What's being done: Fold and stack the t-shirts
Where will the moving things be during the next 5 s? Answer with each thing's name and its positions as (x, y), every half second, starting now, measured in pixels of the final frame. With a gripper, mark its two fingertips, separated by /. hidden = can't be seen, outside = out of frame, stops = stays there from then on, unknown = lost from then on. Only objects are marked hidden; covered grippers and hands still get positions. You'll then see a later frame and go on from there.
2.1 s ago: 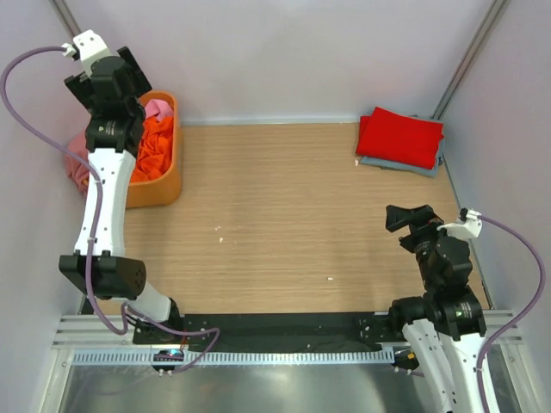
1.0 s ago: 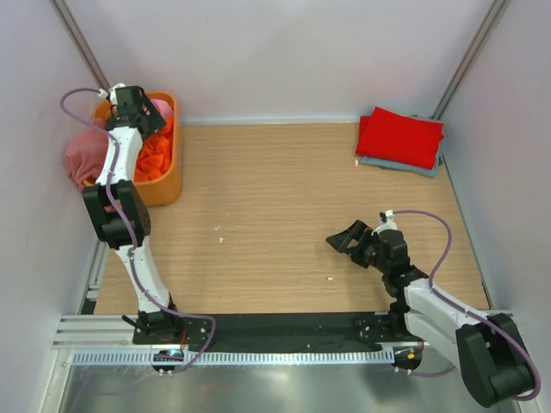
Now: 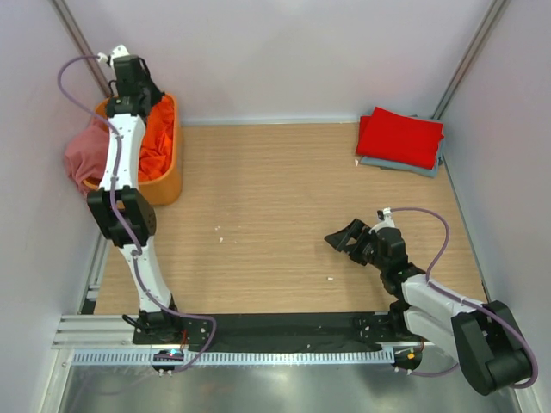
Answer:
orange t-shirt: (152, 140) (160, 108) (227, 162) (257, 238) stops
robot's left gripper: (155, 93)/(155, 93) (147, 30)/(147, 30) (135, 56)/(160, 49) (181, 203)/(207, 193) (202, 240)/(225, 233) (212, 256)/(237, 251) (211, 261)/(237, 256) (212, 261)/(237, 256) (216, 264)/(240, 260) (239, 289)/(264, 290) (258, 290)/(279, 291)
robot's right gripper: (326, 237)/(343, 247) (330, 235)/(347, 245) (356, 201)/(379, 215) (335, 205)/(360, 215) (289, 207)/(314, 211) (275, 201)/(298, 203) (270, 197)/(287, 199) (279, 207)/(296, 209) (286, 211)/(291, 212) (291, 216)/(292, 217) (291, 217)/(291, 217)

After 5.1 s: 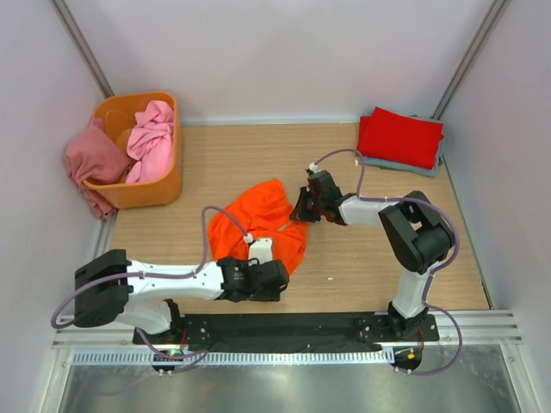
orange t-shirt: (257, 240) (257, 240) (258, 232) (261, 221) (291, 194) (343, 212) (353, 230) (322, 215) (301, 206) stops
robot's left gripper: (260, 291)/(277, 292) (264, 297)/(276, 298) (267, 297)/(267, 297) (233, 266)/(233, 266) (195, 229)/(195, 229) (189, 194)/(189, 194) (216, 170)/(216, 170) (212, 129)/(213, 129) (207, 152)/(235, 152) (209, 209)/(236, 204) (216, 232)/(241, 223)
robot's right gripper: (291, 217)/(291, 217) (291, 217)/(291, 217) (291, 217)/(291, 218) (292, 145)/(293, 145) (366, 101)/(366, 101) (501, 145)/(502, 145) (472, 95)/(473, 95) (358, 104)/(361, 104) (344, 109)/(372, 115) (328, 145)/(354, 152) (298, 171)/(321, 174)

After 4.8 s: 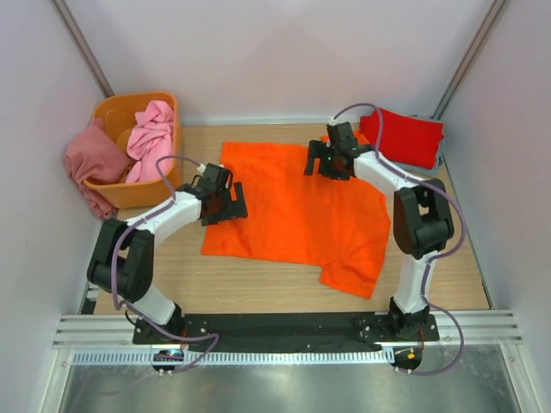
robot's left gripper: (218, 222)/(244, 216) (212, 243)/(236, 232) (194, 251)/(220, 238) (193, 269)/(216, 258) (191, 279)/(208, 268) (192, 276)/(204, 268) (198, 269)/(201, 266) (201, 266)/(201, 266) (201, 266)/(201, 265) (201, 265)/(202, 265) (200, 261)/(201, 261)
robot's right gripper: (307, 173)/(331, 176) (290, 171)/(313, 173) (274, 171)/(297, 170) (289, 177)/(314, 174) (324, 216)/(351, 218) (332, 229)/(359, 232) (339, 242)/(366, 251) (343, 272)/(370, 280) (352, 283)/(370, 291) (354, 284)/(358, 286) (358, 278)/(358, 278)

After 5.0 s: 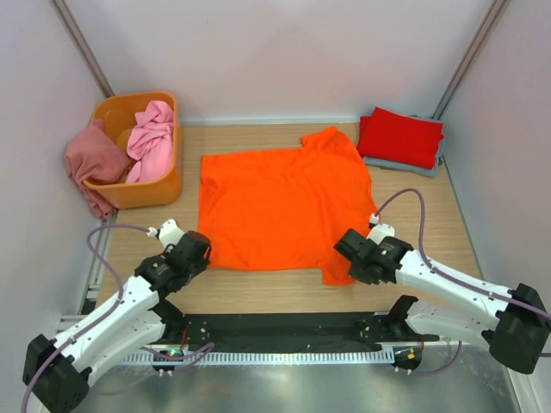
orange t-shirt: (291, 209) (288, 201) (289, 193) (290, 191) stops
robot's left gripper: (200, 260)/(201, 259) (202, 247)/(202, 247) (200, 227)/(201, 227) (203, 224)/(204, 224) (199, 222)/(199, 222) (196, 217)/(207, 211) (182, 214)/(205, 201) (189, 237)/(212, 224) (193, 238)/(211, 228) (197, 231)/(207, 226) (197, 231)/(206, 226)
robot's right gripper: (357, 275)/(358, 275) (360, 239)/(361, 239) (353, 206)/(354, 206) (353, 199)/(354, 199) (352, 196)/(353, 196) (346, 181)/(362, 183) (357, 181)/(383, 188) (357, 217)/(380, 228) (359, 217)/(376, 227) (367, 222)/(388, 234) (375, 222)/(386, 232)

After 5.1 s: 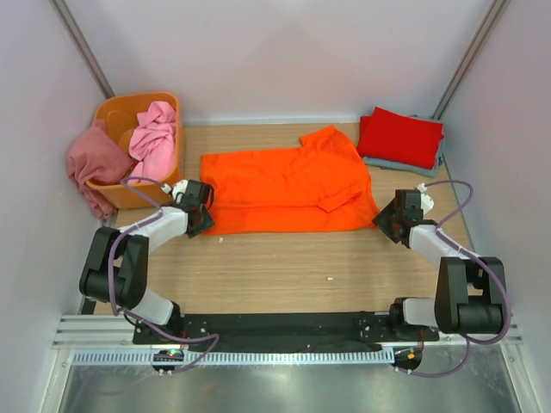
orange t-shirt: (290, 188) (290, 188) (294, 192) (296, 208) stops
robot's left gripper: (197, 231)/(206, 226) (199, 230)/(203, 227) (202, 236)/(203, 236) (193, 258)/(211, 245) (184, 237)/(213, 225) (177, 240)/(207, 228) stops
robot's right gripper: (375, 221)/(386, 231) (376, 224)/(376, 225) (389, 219)/(389, 219) (383, 228)/(400, 244) (364, 213)/(375, 220) (343, 221)/(352, 226) (340, 227)/(349, 233) (340, 227)/(347, 230) (336, 226)/(343, 231) (333, 219)/(334, 220) (316, 194)/(328, 198)

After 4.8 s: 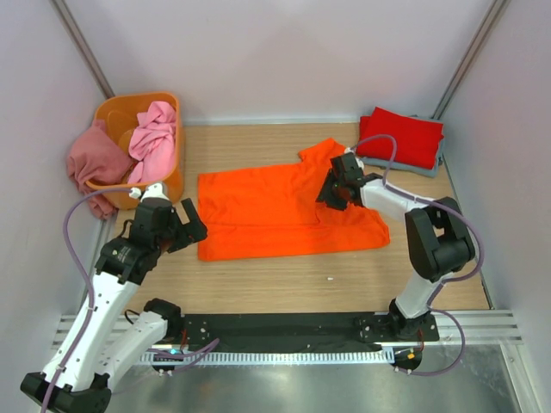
orange t-shirt: (294, 207) (294, 207) (295, 207) (297, 208) (299, 224) stops
robot's left gripper: (175, 239)/(205, 228) (175, 239)/(205, 228) (200, 242)/(226, 230) (214, 240)/(239, 229) (205, 263)/(231, 251) (184, 227)/(217, 222) (177, 233)/(210, 229) (177, 233)/(210, 230) (179, 233)/(212, 230) (198, 208)/(223, 200) (201, 194)/(221, 186)
robot's right gripper: (317, 200)/(328, 205) (325, 187)/(338, 191) (343, 225)/(355, 230) (347, 232)/(358, 239) (356, 247)/(369, 257) (346, 157)/(364, 166) (332, 146)/(349, 149) (329, 156)/(343, 158) (332, 156)/(332, 156) stops

